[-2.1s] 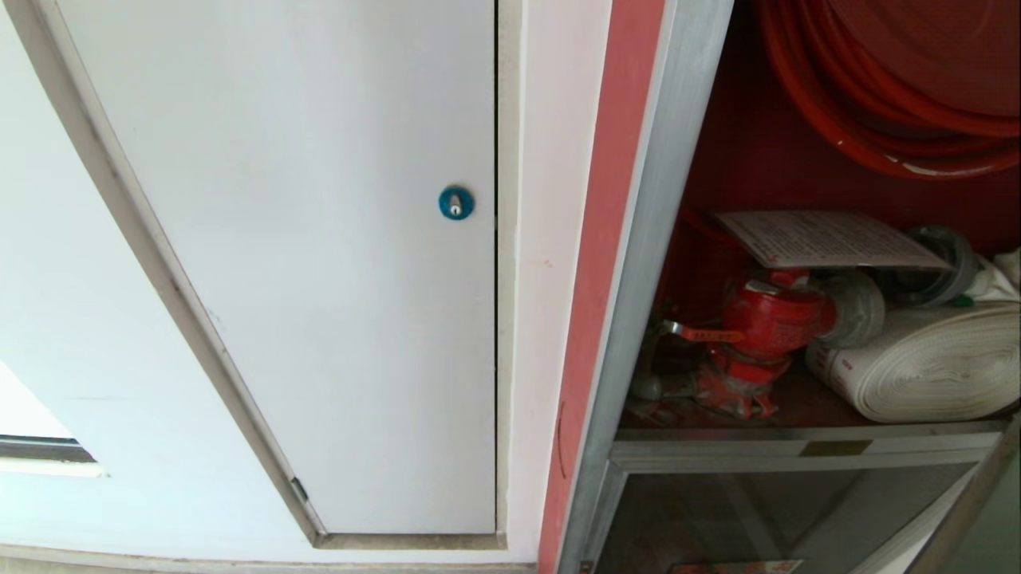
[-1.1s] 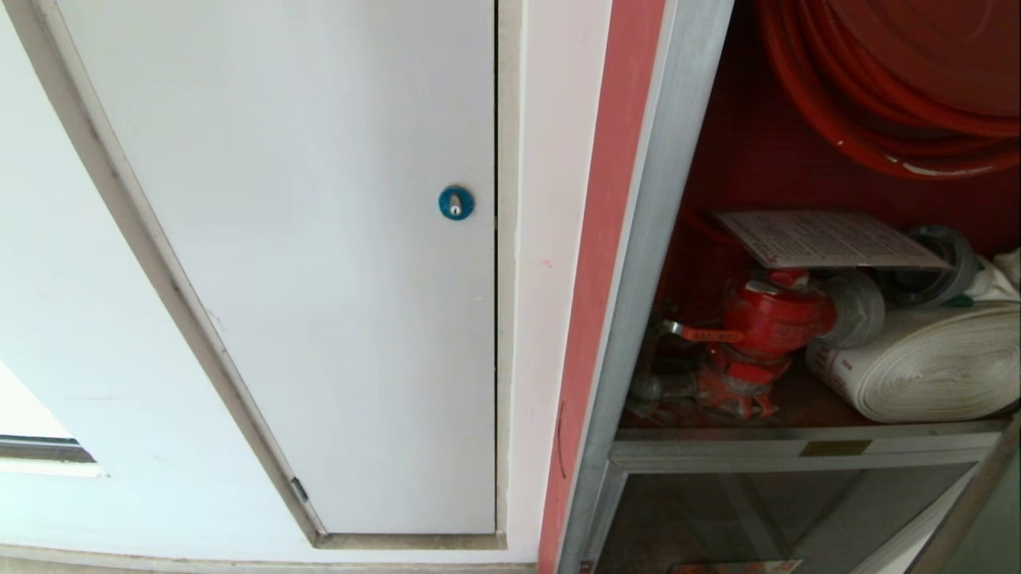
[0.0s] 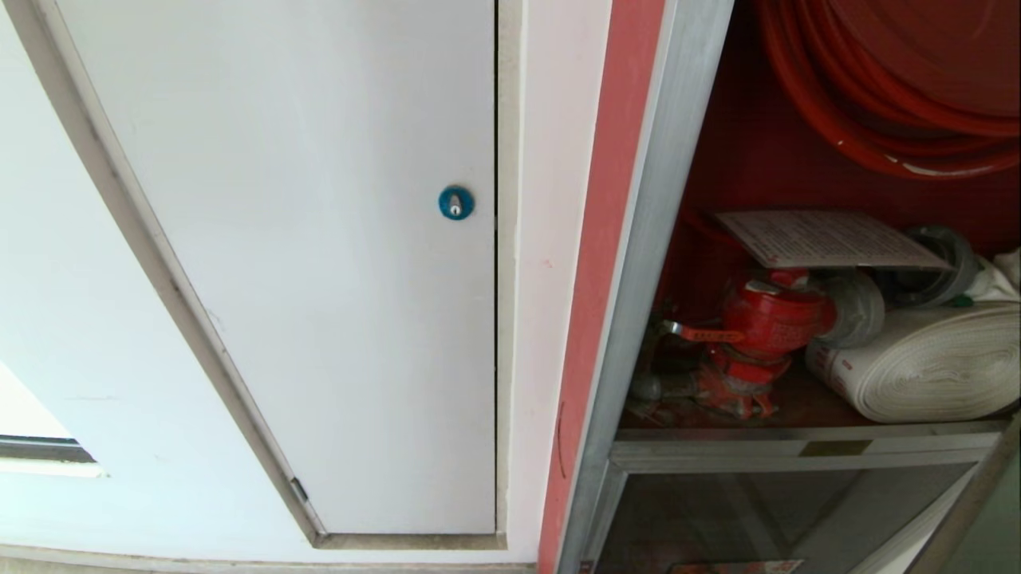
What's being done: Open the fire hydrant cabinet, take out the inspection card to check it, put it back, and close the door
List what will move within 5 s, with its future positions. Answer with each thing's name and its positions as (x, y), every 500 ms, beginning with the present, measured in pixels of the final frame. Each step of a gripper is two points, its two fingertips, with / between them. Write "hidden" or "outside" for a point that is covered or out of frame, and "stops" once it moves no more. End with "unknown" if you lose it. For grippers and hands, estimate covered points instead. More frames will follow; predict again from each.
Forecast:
metal-framed glass cabinet door: (983, 520) (948, 414) (913, 309) (878, 208) (846, 177) (827, 165) (818, 161) stops
robot's right gripper: outside outside outside outside outside outside outside outside outside outside (1006, 438)/(1009, 437)

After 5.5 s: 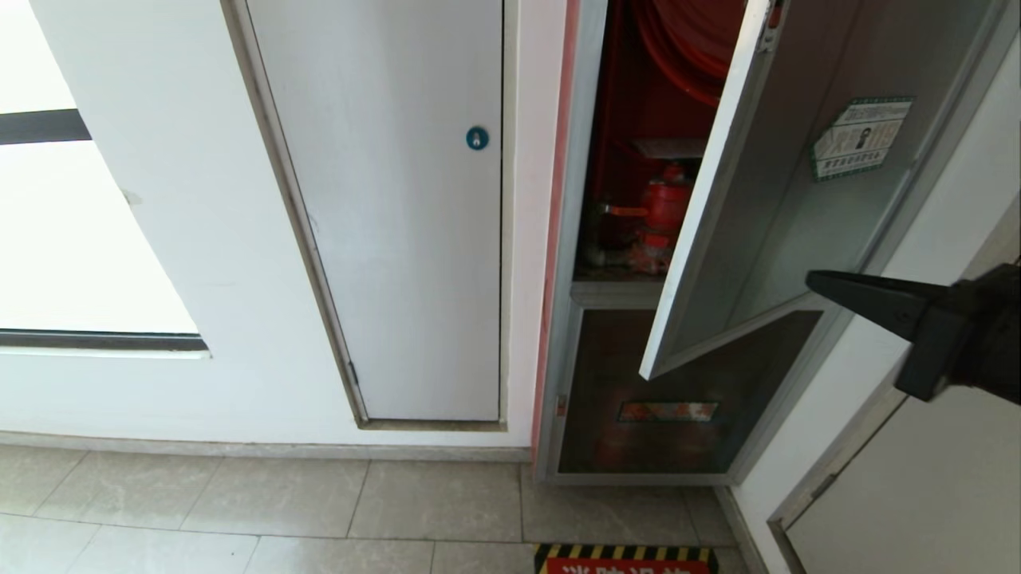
robot's right gripper: (796, 278)/(798, 278) (691, 197)/(693, 197) (654, 167)/(656, 167) (653, 146)/(655, 146) (650, 140)/(652, 140) (655, 129)/(657, 129) (670, 114)/(672, 114) (685, 116)/(687, 116) (692, 114)/(694, 114) (701, 112)/(703, 112) (707, 113)/(709, 113)

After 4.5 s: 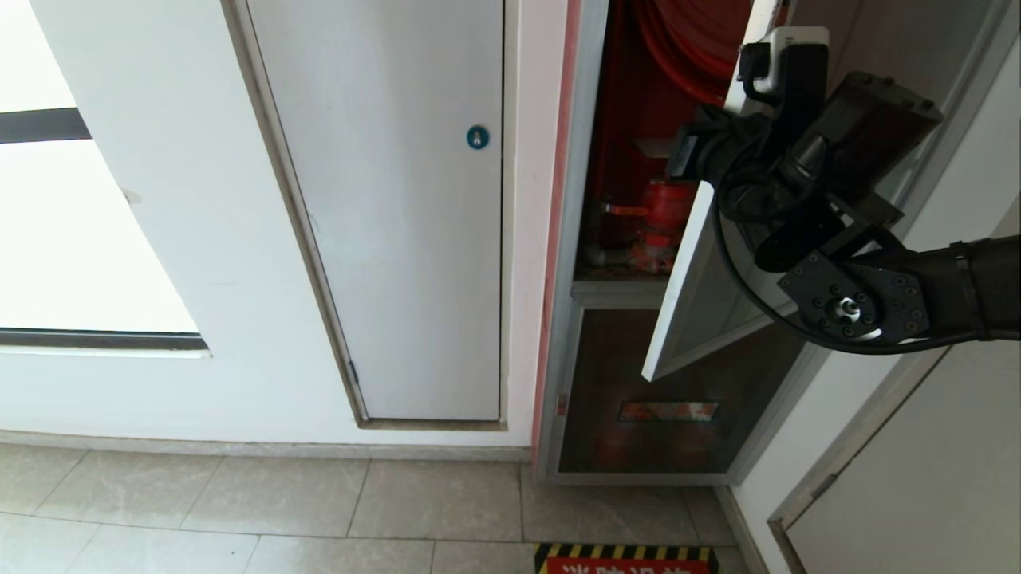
metal-framed glass cabinet door: (823, 163) (832, 167) (840, 171) (850, 175) (863, 187) (876, 203) (890, 219) (916, 231) (933, 248) (945, 267) (952, 278)
robot's right gripper: (701, 112)/(704, 112) (708, 114)/(710, 113) (715, 119)/(717, 119) (742, 125)/(744, 125) (776, 134)/(778, 134) (811, 142)/(813, 142) (853, 152)/(856, 152) (894, 171)/(896, 171) (952, 188)/(955, 188) (1005, 227)/(1008, 227) outside

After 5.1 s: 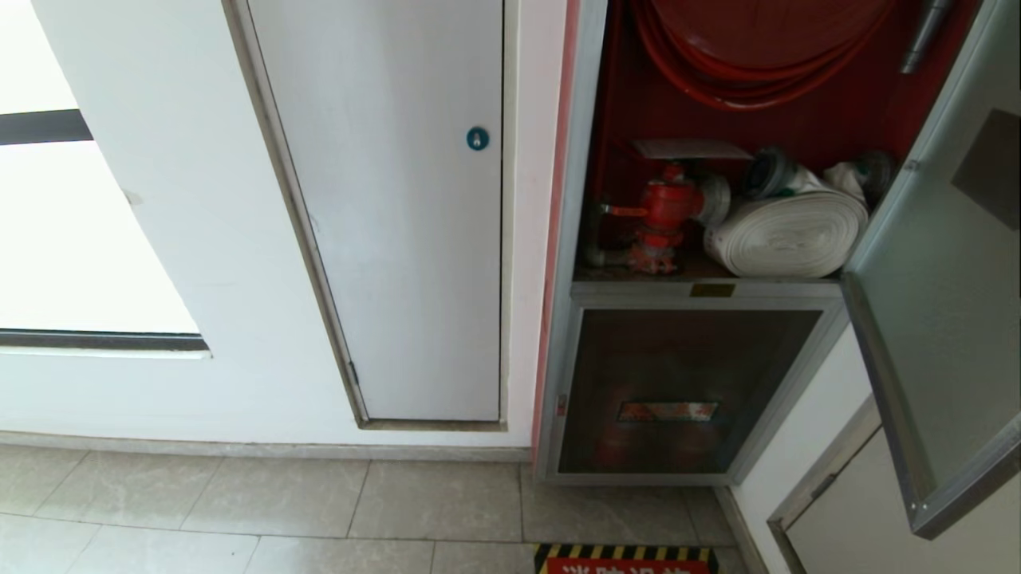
metal-framed glass cabinet door: (952, 279) (957, 279) (959, 252) (959, 249) (959, 249) (959, 249) (959, 249) (959, 249) (959, 249) (959, 249) (970, 283)

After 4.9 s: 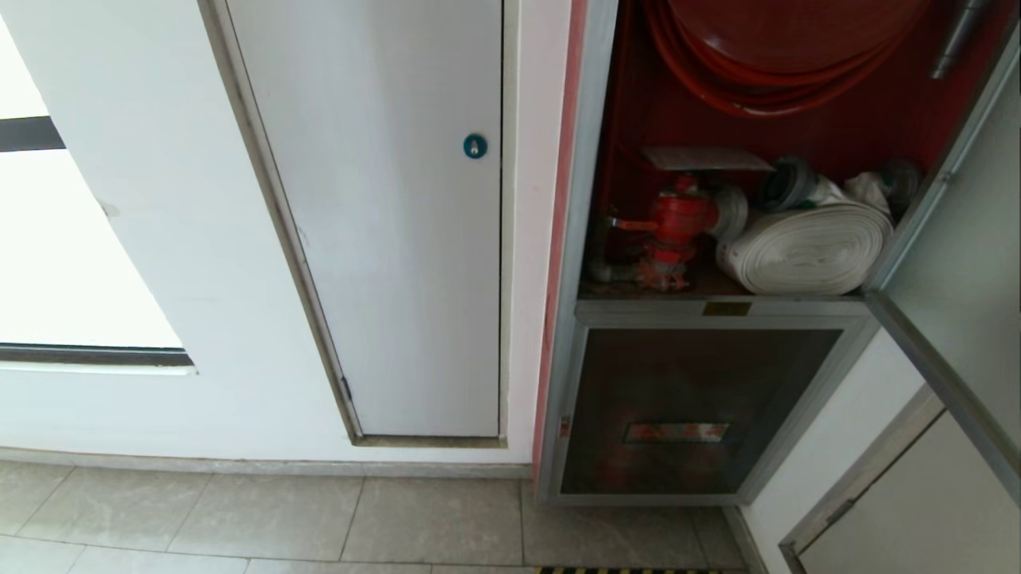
metal-framed glass cabinet door: (968, 277) (982, 317) (999, 369) hidden hidden hidden hidden hidden hidden hidden hidden

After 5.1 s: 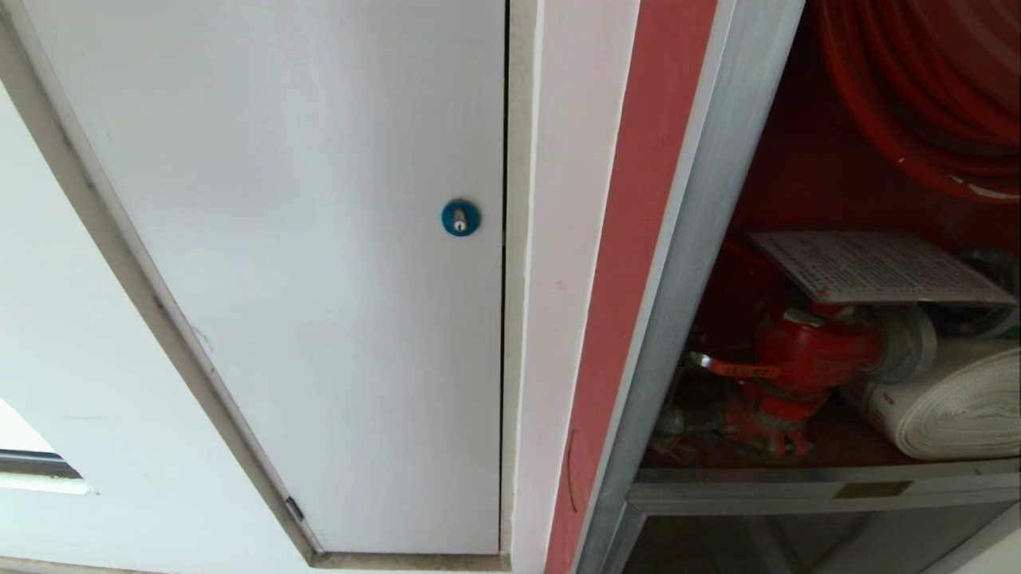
robot's right gripper: outside outside outside (1016, 362)/outside (976, 370)/outside (972, 384)/outside (938, 355)/(1009, 256) (933, 329)/(997, 232) (926, 328)/(984, 232) (919, 309)/(981, 216) (938, 286)/(962, 250)

